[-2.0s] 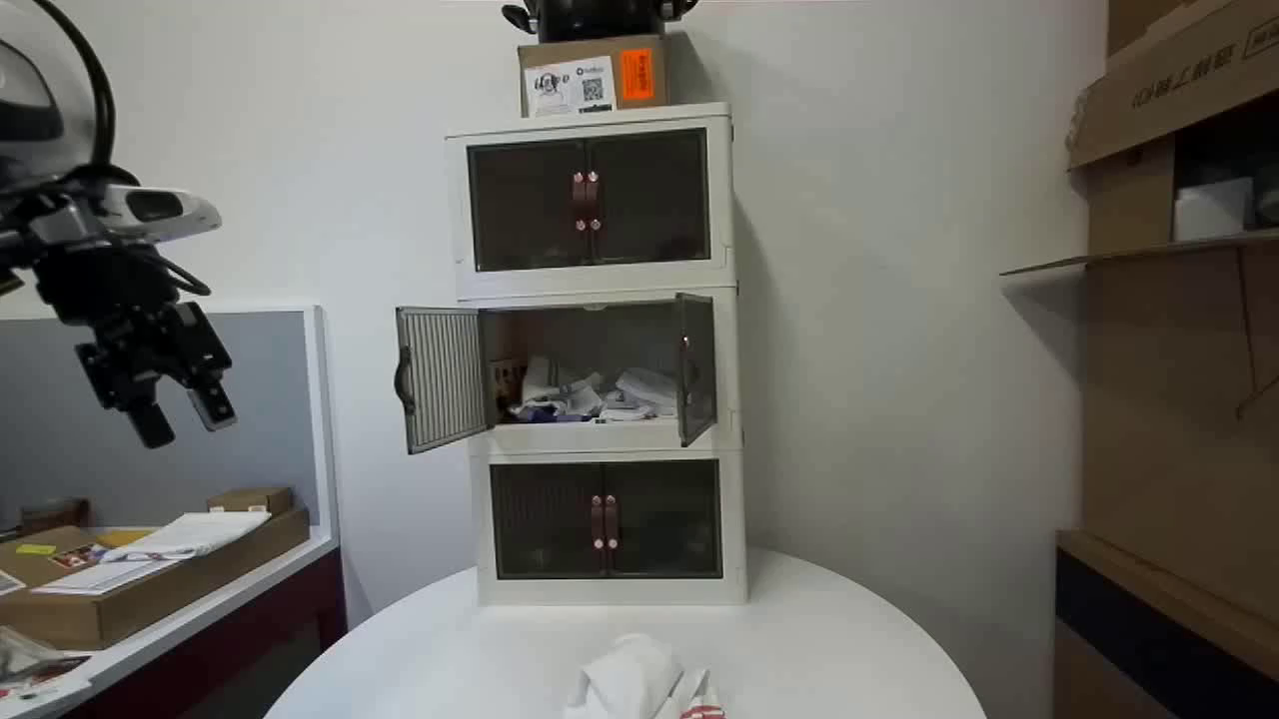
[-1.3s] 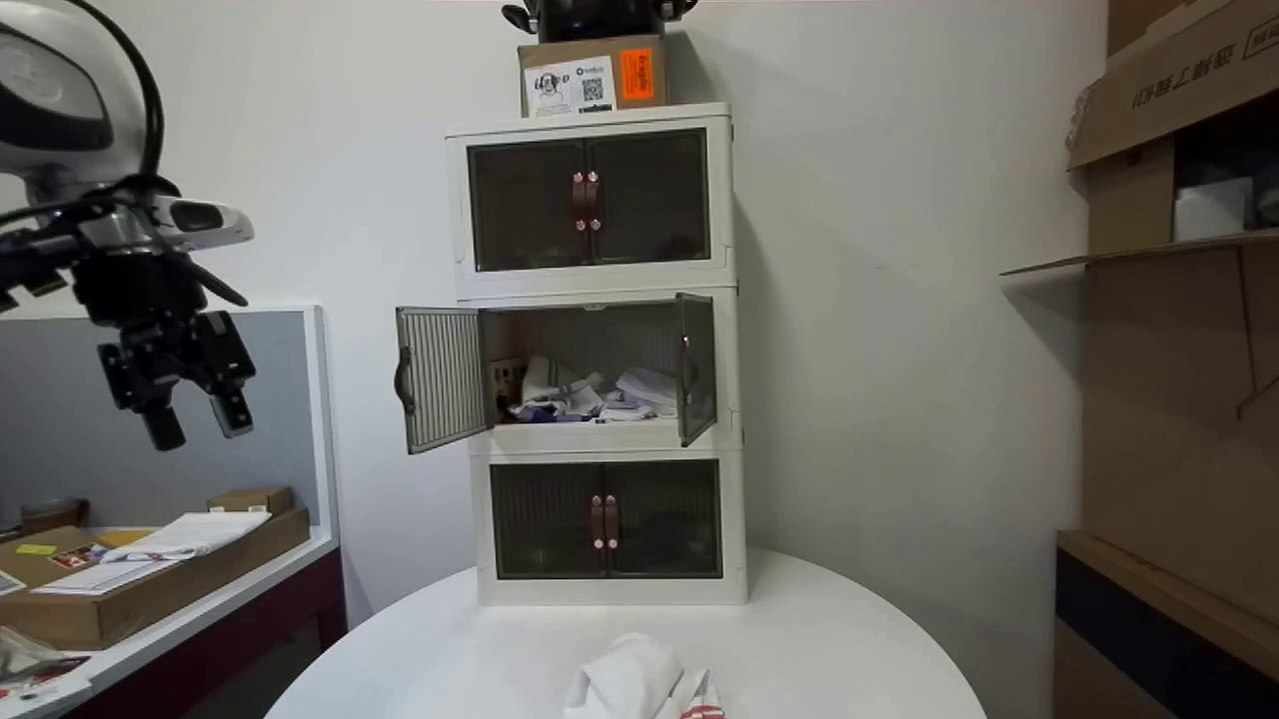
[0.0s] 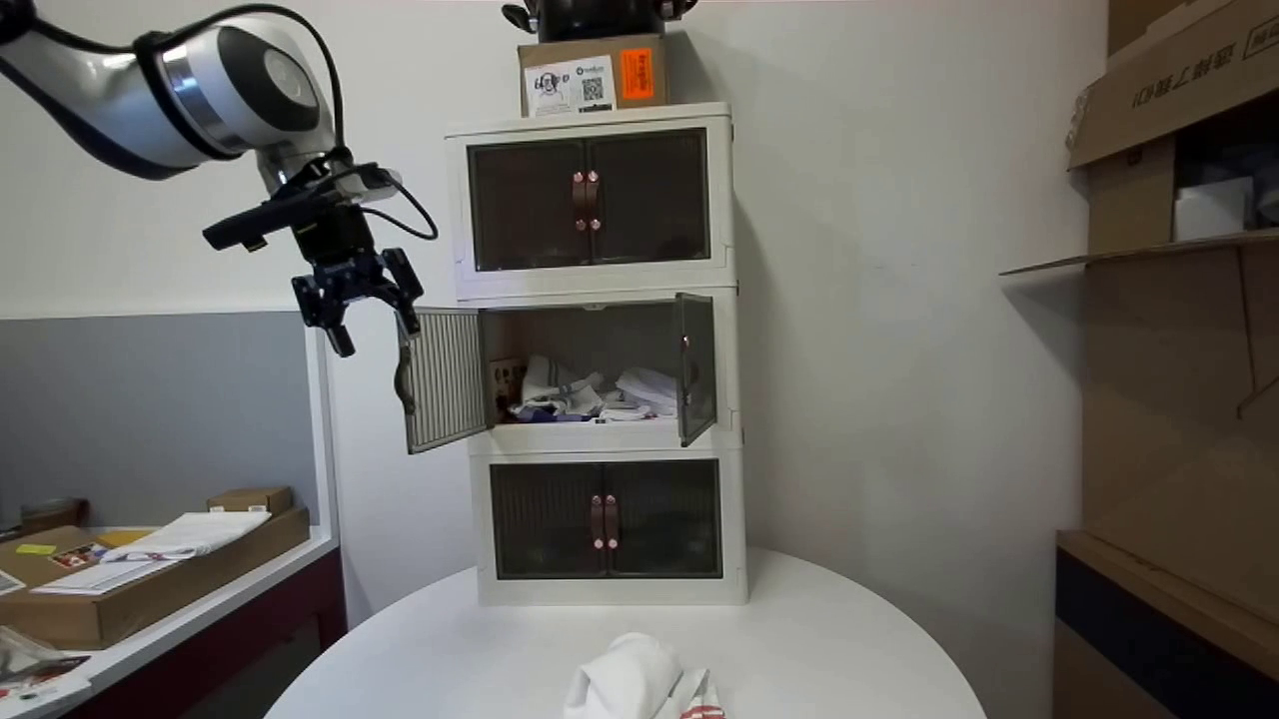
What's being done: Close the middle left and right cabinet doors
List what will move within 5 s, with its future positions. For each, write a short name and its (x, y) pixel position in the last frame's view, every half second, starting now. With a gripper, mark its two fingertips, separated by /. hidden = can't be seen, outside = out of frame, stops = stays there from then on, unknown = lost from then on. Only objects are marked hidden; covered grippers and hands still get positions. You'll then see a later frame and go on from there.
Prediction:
translucent cabinet door with brown handle: (442, 375) (442, 375) (442, 375) (457, 375) (488, 373) (509, 371) (516, 369) stops
gripper: (415, 339)/(355, 356) (441, 325)/(389, 341) (441, 322)/(395, 335) (483, 310)/(444, 333) (514, 316)/(479, 346) (536, 297)/(512, 327) (509, 326)/(479, 339) (434, 376)/(392, 386) (480, 397)/(435, 413) (526, 341)/(485, 364) (551, 323)/(512, 346)

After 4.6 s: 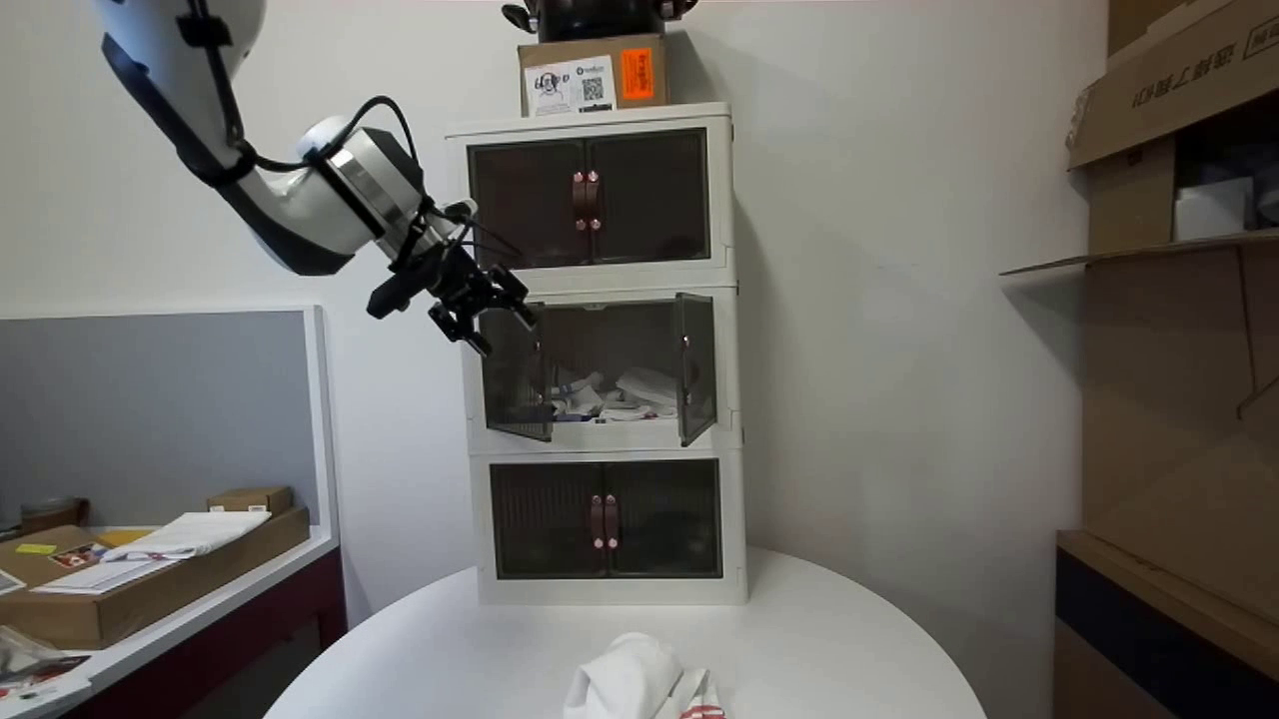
gripper: (533, 329)/(492, 352) (552, 329)/(513, 351) (555, 330)/(515, 349) (533, 336)/(492, 359) (522, 329)/(483, 357) (546, 343)/(511, 370) (574, 353)/(542, 378) (584, 352)/(553, 379) (572, 369)/(535, 390) (552, 375)/(507, 387) (545, 340)/(495, 362)

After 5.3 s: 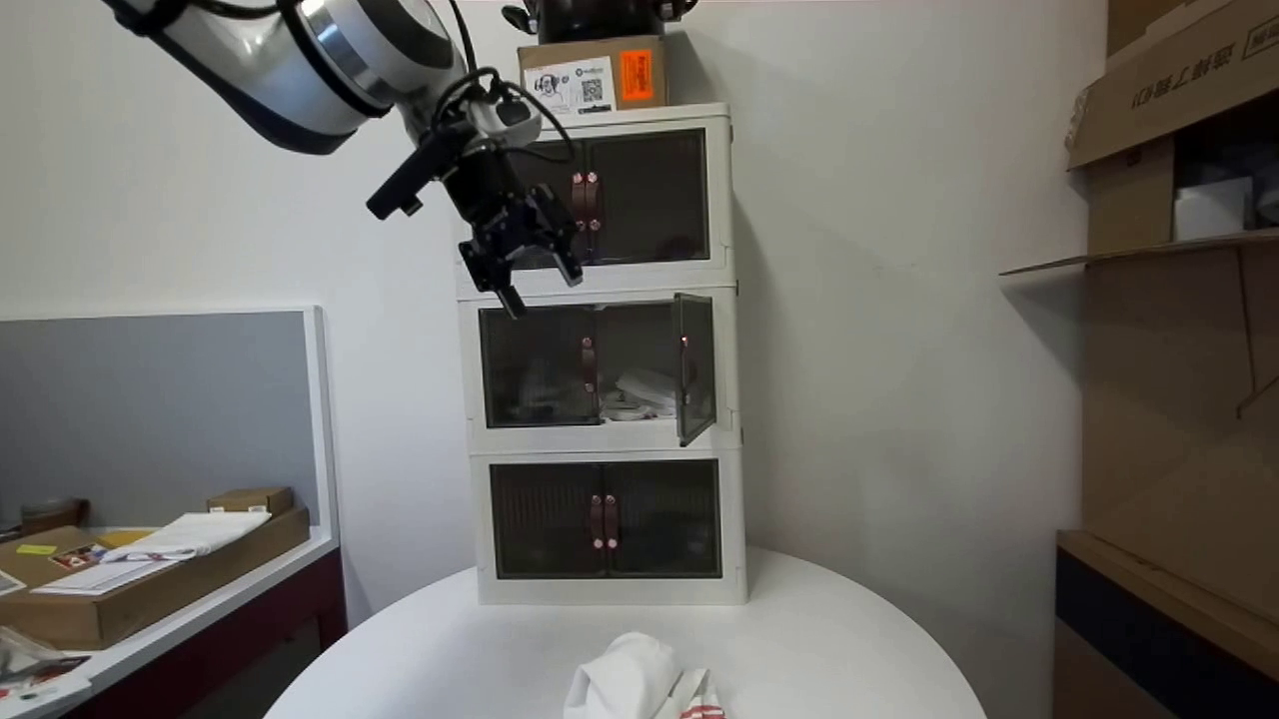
translucent cabinet door with brown handle: (695, 367) (695, 367) (695, 367) (694, 367) (691, 367) (685, 367) (670, 365) (658, 364) stops
gripper: (577, 286)/(526, 317) (675, 245)/(616, 286) (722, 271)/(661, 304) (730, 298)/(674, 323) (709, 290)/(656, 311) (674, 310)/(624, 327) (649, 322)/(602, 337) (645, 323)/(597, 336) (644, 323)/(595, 335) (623, 267)/(573, 281) (614, 277)/(559, 288)

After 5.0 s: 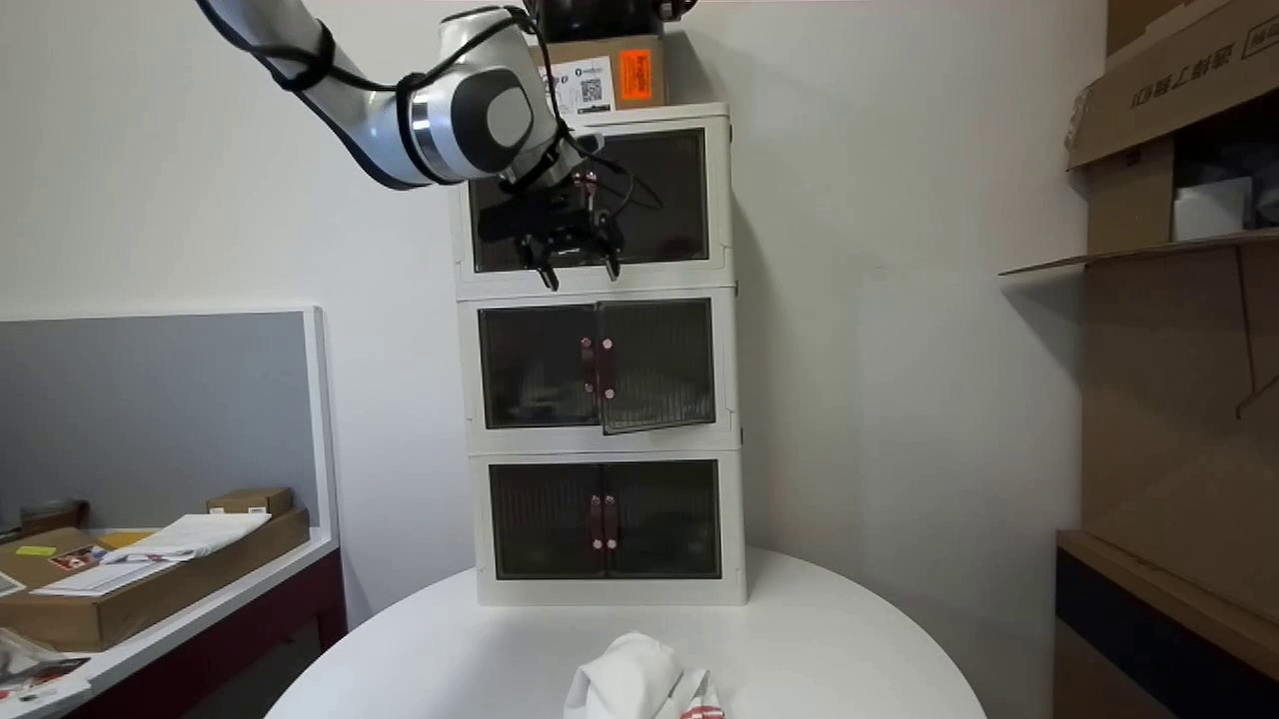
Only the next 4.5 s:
gripper: (614, 277)/(559, 288) (677, 276)/(612, 297) (710, 330)/(648, 354) (692, 366)/(638, 383) (676, 346)/(628, 362) (681, 350)/(633, 366) (657, 357)/(608, 371) (599, 344)/(554, 365) (439, 371)/(401, 391) unknown

